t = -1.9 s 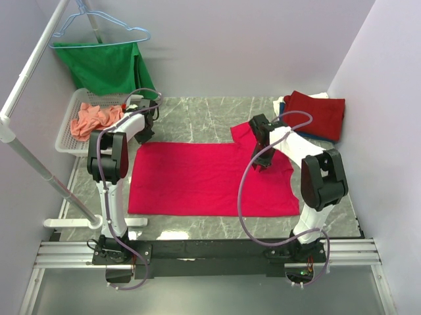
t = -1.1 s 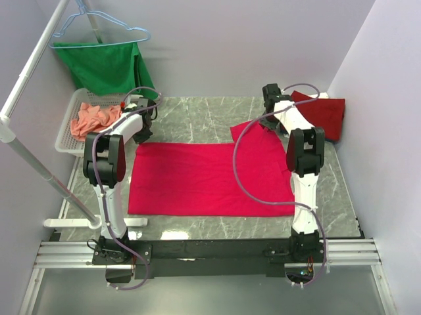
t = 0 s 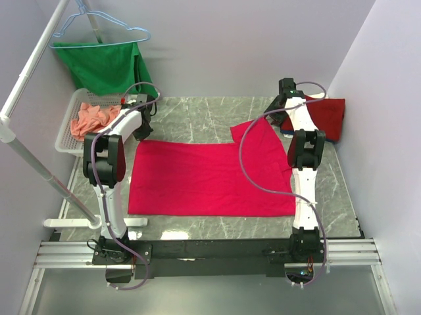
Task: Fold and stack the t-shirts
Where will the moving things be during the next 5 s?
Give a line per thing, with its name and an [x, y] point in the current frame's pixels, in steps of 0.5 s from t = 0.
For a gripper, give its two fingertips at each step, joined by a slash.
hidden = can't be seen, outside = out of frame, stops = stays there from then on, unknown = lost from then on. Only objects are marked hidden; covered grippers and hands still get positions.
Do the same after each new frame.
bright red t-shirt: [216, 176] [215, 175] [215, 175] [215, 176] [214, 176] [213, 181] [212, 184] [212, 188] stops
robot's left gripper: [141, 140]/[141, 140] [141, 138]/[141, 138] [141, 135]/[141, 135] [140, 135]/[140, 135] [137, 138]/[137, 138] [135, 147]/[135, 147] [133, 149]/[133, 149] [132, 161]/[132, 161] [132, 171]/[132, 171] [131, 179]/[132, 179] [126, 179]/[132, 175]
robot's right gripper: [265, 119]/[271, 123] [261, 122]/[266, 126] [265, 127]/[265, 127] [277, 123]/[277, 123] [281, 129]/[281, 129] [285, 145]/[285, 145] [290, 156]/[290, 156] [293, 172]/[293, 172] [294, 185]/[294, 185] [293, 193]/[293, 193] [293, 195]/[297, 197]

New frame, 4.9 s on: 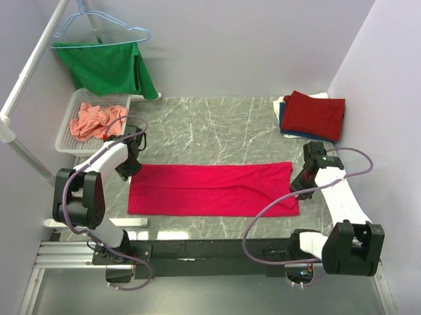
robot's left gripper: [126, 180]/[132, 176] [138, 169]/[144, 165] [149, 166]/[155, 163] stops
robot's right gripper: [293, 195]/[296, 198] [286, 177]/[289, 180] [259, 173]/[264, 175] [255, 172]/[262, 174] [258, 174]/[258, 174] [255, 188]/[255, 188] [245, 206]/[250, 207] [250, 190]/[257, 192] [261, 189]/[266, 191] [259, 207]/[263, 209] [263, 197]/[269, 199]

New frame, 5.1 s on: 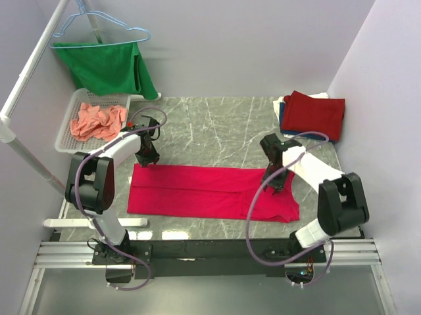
bright red t-shirt: [213, 192] [213, 190] [214, 175] [212, 170] [211, 169] [211, 169] [210, 169] [201, 166] [188, 163] [186, 162] [185, 161]
robot's left gripper: [148, 166]/[154, 164] [147, 172]/[152, 169] [146, 172]/[152, 170] [152, 167]/[158, 165] [199, 139]/[206, 139] [239, 148]/[245, 149] [242, 144]/[251, 147] [221, 134]/[231, 135] [196, 124]/[207, 124] [168, 104]/[180, 101] [151, 131]/[162, 128]
robot's right gripper: [267, 191]/[273, 194] [270, 179]/[276, 181] [262, 145]/[267, 147] [256, 125]/[260, 127] [266, 108]/[272, 111] [274, 158]/[280, 161] [275, 164]/[281, 167] [271, 167]/[276, 170] [262, 169]/[268, 171] [203, 183]/[208, 181] [180, 199]/[185, 196]

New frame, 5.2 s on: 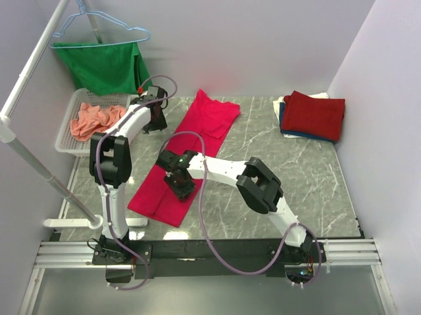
bright red t-shirt: [185, 161] [197, 168] [205, 171] [206, 170] [205, 171] [205, 171] [205, 171] [205, 171] [205, 172] [205, 172] [206, 169]
robot's left gripper: [150, 133]/[160, 130] [150, 134]/[160, 132] [152, 145]/[162, 142] [155, 162]/[166, 159] [163, 191]/[174, 188] [166, 220]/[177, 216] [166, 233]/[175, 230] [170, 236]/[177, 233] [174, 236]/[175, 236] stops
robot's right gripper: [181, 201]/[186, 198] [208, 212]/[212, 209] [223, 205]/[228, 204] [224, 206]/[229, 204] [216, 208]/[222, 206] [230, 224]/[240, 222] [222, 226]/[232, 226] [221, 231]/[231, 230] [225, 235]/[227, 235] [227, 237]/[227, 237] [230, 235]/[230, 235]

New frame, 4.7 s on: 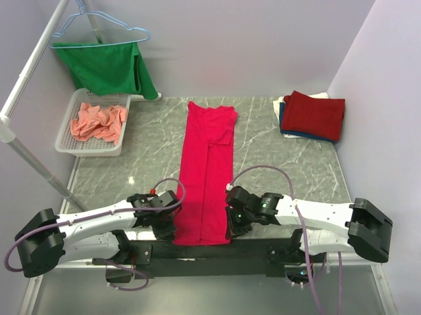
bright red t-shirt: [206, 175] [207, 164] [207, 154] [207, 147] stops
robot's left gripper: [175, 238]/[175, 238] [180, 216]/[180, 216] [179, 169]/[179, 169] [180, 147]/[180, 147] [176, 136]/[182, 135] [166, 120]/[173, 118] [183, 144]/[183, 144] [191, 145]/[191, 145] [184, 134]/[186, 133] [177, 158]/[183, 157] [179, 170]/[185, 169]
robot's right gripper: [227, 237]/[227, 237] [227, 222]/[227, 222] [232, 179]/[232, 179] [229, 159]/[229, 159] [233, 147]/[237, 148] [230, 135]/[235, 136] [220, 158]/[225, 158] [220, 147]/[224, 148] [230, 138]/[234, 139] [233, 161]/[242, 164] [226, 176]/[234, 178]

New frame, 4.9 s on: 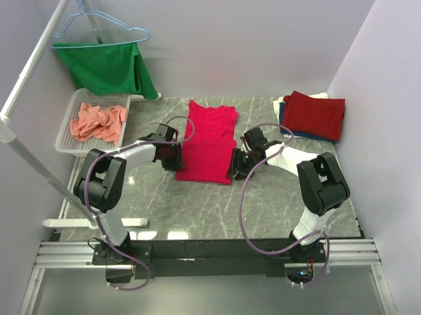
bright red t-shirt: [207, 144] [207, 144] [207, 145] [205, 157] [204, 173] [203, 170] [201, 160] [200, 154] [199, 148] stops
robot's left gripper: [179, 170]/[185, 169] [179, 172]/[185, 170] [179, 175]/[182, 175] [180, 185]/[180, 185] [181, 209]/[181, 209] [177, 202]/[177, 202] [172, 168]/[172, 168] [171, 141]/[171, 141] [175, 130]/[176, 130] [160, 122]/[171, 119] [154, 128]/[166, 125]
robot's right gripper: [226, 176]/[234, 178] [225, 179]/[230, 180] [226, 183]/[228, 183] [228, 187]/[228, 187] [233, 209]/[233, 209] [231, 194]/[231, 194] [230, 164]/[230, 164] [224, 144]/[224, 144] [224, 138]/[224, 138] [230, 123]/[238, 127] [229, 152]/[241, 157]

